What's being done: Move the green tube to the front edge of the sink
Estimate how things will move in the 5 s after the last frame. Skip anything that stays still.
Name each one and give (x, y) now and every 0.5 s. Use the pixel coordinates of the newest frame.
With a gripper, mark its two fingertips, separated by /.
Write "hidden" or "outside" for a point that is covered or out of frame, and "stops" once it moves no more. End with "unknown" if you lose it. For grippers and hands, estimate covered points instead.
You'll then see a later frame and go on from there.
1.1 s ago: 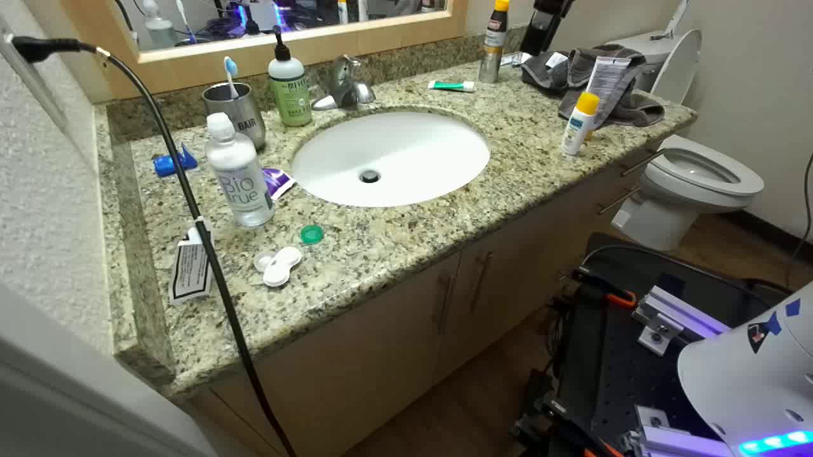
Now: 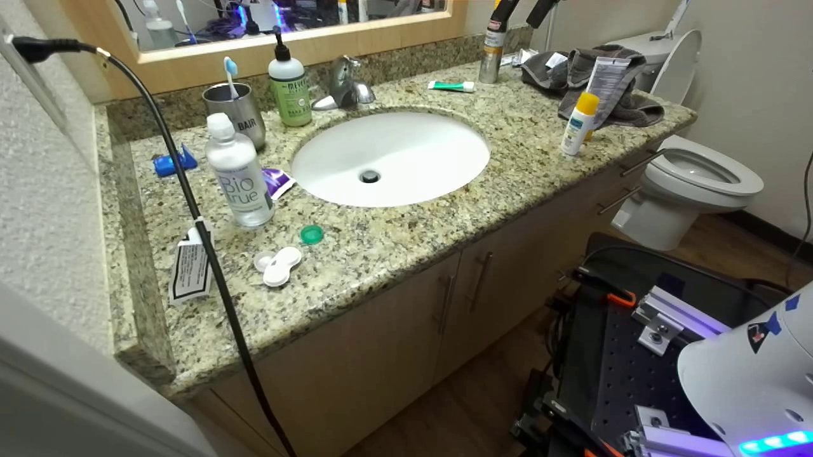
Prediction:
gripper: (531, 23)/(503, 20) outside/(475, 9) outside/(462, 6) (489, 6)/(470, 33) (480, 6)/(463, 36) (490, 18)/(477, 45) (474, 34)/(464, 58) (463, 52)/(456, 71) (458, 74)/(451, 92) (467, 80)/(458, 98) (468, 82)/(458, 97)

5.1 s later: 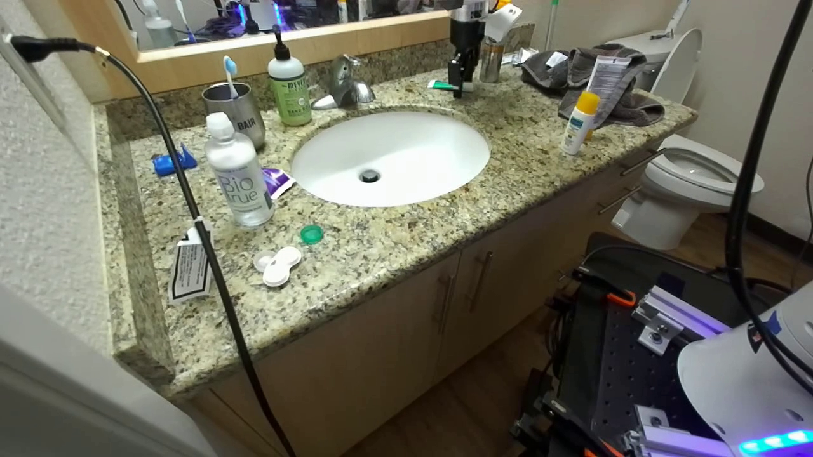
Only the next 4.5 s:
green toothpaste tube: (451, 86) (440, 73) (430, 59) (450, 61) (476, 66) (500, 73) (505, 107) (510, 142) (510, 165) (504, 177)
gripper: (467, 86)/(458, 97) (461, 94)/(457, 98) (447, 72)/(443, 75) (463, 42)/(463, 47) (511, 51)/(517, 55) (514, 68)/(524, 73) (513, 71)/(523, 77) (516, 127)/(528, 132) (524, 162)/(536, 166) (513, 168)/(524, 174)

